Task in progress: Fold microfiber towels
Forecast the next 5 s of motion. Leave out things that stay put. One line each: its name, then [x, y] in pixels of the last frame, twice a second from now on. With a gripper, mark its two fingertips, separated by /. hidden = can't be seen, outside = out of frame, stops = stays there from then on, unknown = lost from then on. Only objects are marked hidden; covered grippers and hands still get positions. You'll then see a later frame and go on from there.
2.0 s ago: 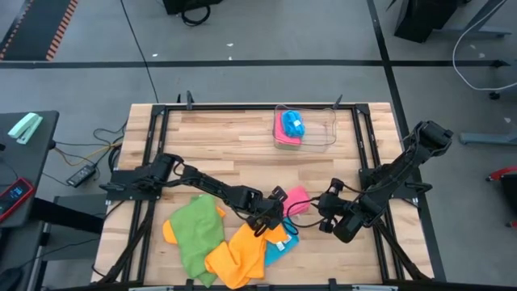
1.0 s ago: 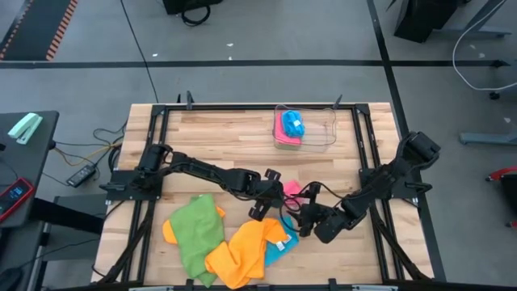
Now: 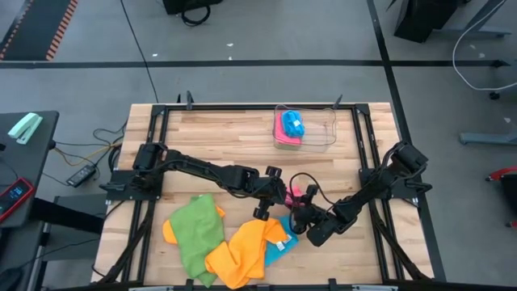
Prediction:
pink microfiber towel: [293, 196] [298, 195] [309, 179] [315, 139] [318, 124] [321, 128] [324, 130] [323, 131] [320, 132] [317, 133] [313, 133]
robot's left gripper: [281, 196]/[280, 197] [275, 199]/[273, 205] [273, 202]/[271, 207] [280, 203]/[279, 206] stops
robot's right gripper: [285, 202]/[287, 196] [292, 199]/[292, 199] [311, 178]/[311, 178] [317, 139]/[318, 138] [317, 115]/[318, 114] [318, 117]/[319, 117] [323, 123]/[324, 123] [320, 126]/[321, 126] [316, 129]/[318, 129] [307, 131]/[314, 129] [305, 122]/[313, 119]

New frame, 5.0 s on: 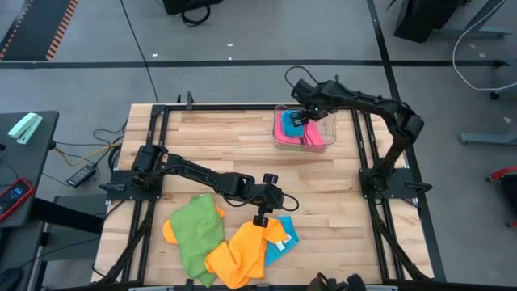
pink microfiber towel: [313, 133] [314, 133] [314, 133] [315, 133] [317, 133] [316, 132] [319, 133] [322, 134] [324, 135] stops
folded blue towel: [292, 124] [292, 124] [292, 124] [292, 123] [294, 122] [294, 121] [296, 123] [299, 123] [303, 123] [305, 124] [308, 124]
clear plastic container: [305, 127] [305, 127] [305, 127] [306, 126] [307, 126] [307, 126] [309, 127] [312, 128] stops
robot's right gripper: [305, 122]/[313, 119] [316, 135]/[318, 128] [310, 137]/[309, 130] [310, 140]/[310, 132] [314, 135]/[317, 128] [309, 125]/[312, 118] [314, 131]/[317, 125] [323, 134]/[328, 128] [319, 126]/[324, 120] [316, 131]/[320, 125] [328, 132]/[333, 126]

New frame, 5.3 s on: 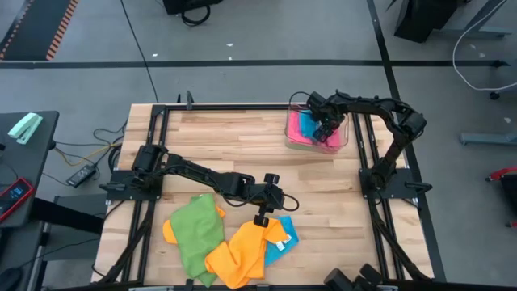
robot's right gripper: [329, 132]/[334, 126] [324, 129]/[330, 123] [331, 142]/[334, 135] [316, 144]/[319, 137] [325, 133]/[328, 126] [322, 126]/[329, 121] [318, 129]/[329, 125] [316, 131]/[324, 129] [319, 130]/[319, 130] [319, 124]/[319, 124] [317, 129]/[319, 128]

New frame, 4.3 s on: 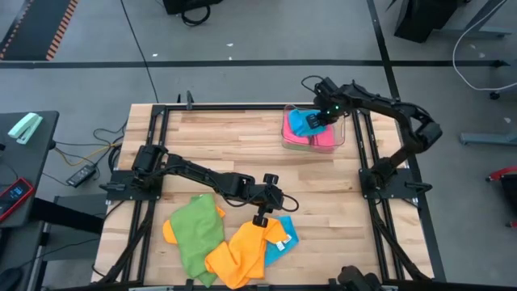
robot's right gripper: [319, 126]/[319, 125] [319, 126]/[320, 126] [316, 131]/[321, 130] [320, 135]/[326, 134] [319, 134]/[324, 133] [317, 132]/[321, 131] [312, 127]/[319, 124] [296, 132]/[304, 129] [294, 130]/[301, 128] [296, 130]/[298, 130] [287, 125]/[287, 125]

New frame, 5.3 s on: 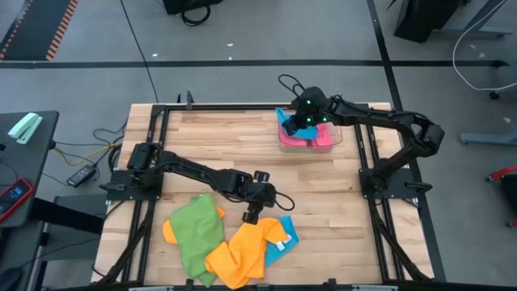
folded blue towel: [296, 124] [285, 123] [285, 126] [294, 127] [301, 129] stops
robot's right gripper: [283, 125]/[283, 125] [273, 122]/[274, 122] [279, 130]/[280, 130] [294, 131]/[294, 131] [306, 134]/[306, 133] [307, 141]/[310, 140] [306, 135]/[314, 132] [303, 130]/[311, 126] [312, 134]/[315, 125] [320, 133]/[322, 126] [316, 132]/[319, 125]

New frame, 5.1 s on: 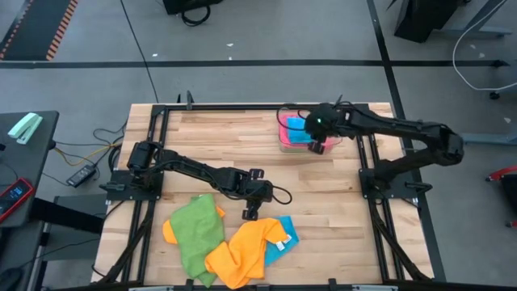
orange microfiber towel: [243, 252] [243, 252] [243, 252] [243, 252] [243, 252] [243, 252] [244, 251] [248, 241] [252, 215] [262, 174] [261, 179]
robot's left gripper: [263, 197]/[263, 199] [252, 207]/[251, 209] [217, 217]/[216, 219] [220, 245]/[219, 251] [212, 260]/[208, 272] [209, 259]/[204, 270] [207, 264]/[205, 266] [222, 229]/[222, 230] [243, 183]/[243, 184] [255, 137]/[256, 138] [258, 136]/[259, 138]
robot's right gripper: [310, 133]/[312, 127] [302, 168]/[303, 163] [294, 180]/[294, 175] [281, 204]/[281, 199] [282, 216]/[282, 210] [279, 216]/[279, 210] [279, 216]/[279, 210] [275, 214]/[275, 208] [281, 227]/[280, 220] [280, 220]/[280, 214] [277, 204]/[278, 193]

